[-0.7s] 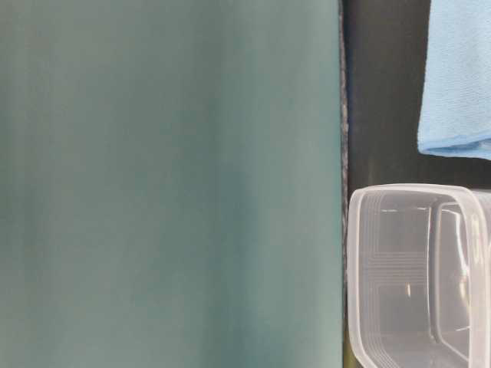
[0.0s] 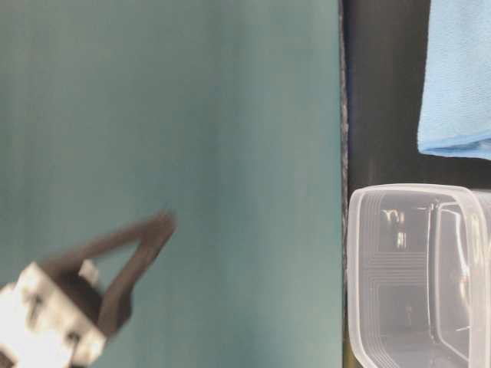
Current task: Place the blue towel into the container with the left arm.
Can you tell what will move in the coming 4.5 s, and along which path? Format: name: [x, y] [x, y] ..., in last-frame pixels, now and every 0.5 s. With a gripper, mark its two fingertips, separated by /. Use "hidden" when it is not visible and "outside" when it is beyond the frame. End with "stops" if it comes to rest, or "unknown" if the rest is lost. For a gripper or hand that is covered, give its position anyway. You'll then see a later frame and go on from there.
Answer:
blue towel: [461, 77] [462, 80] [462, 83] [463, 86] [432, 150] [401, 216] [370, 281] [394, 288] [420, 292] [437, 294]
black robot gripper: [167, 213]/[174, 222] [274, 156]/[279, 164] [382, 98]/[384, 106] [489, 41]/[489, 49] [443, 125]/[443, 135] [393, 212]/[394, 224] [344, 299]/[346, 313] [246, 320]/[250, 330] [145, 338]/[153, 345] [79, 350]/[89, 354]

